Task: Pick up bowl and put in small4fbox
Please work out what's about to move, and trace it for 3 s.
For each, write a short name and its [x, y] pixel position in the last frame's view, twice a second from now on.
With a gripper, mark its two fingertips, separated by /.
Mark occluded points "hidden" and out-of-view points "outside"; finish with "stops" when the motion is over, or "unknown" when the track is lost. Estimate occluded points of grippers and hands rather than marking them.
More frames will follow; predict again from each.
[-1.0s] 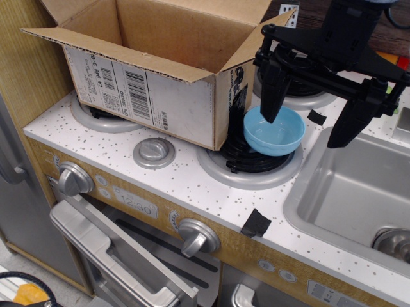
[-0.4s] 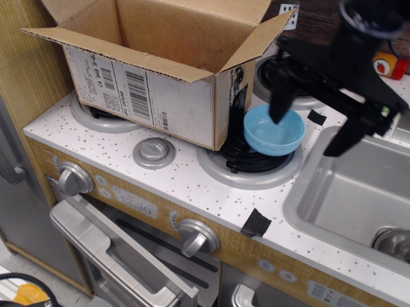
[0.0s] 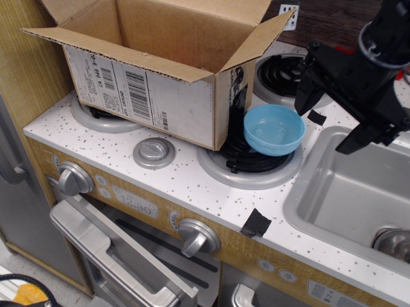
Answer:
light blue bowl: [274, 130] [274, 130] [274, 130] [273, 144] [316, 168] [303, 105] hidden
black robot gripper: [299, 114]/[341, 152] [288, 120]/[320, 154] [281, 142]/[300, 164] [289, 159]/[298, 171] [341, 181]/[352, 195] [334, 115]/[342, 139] outside

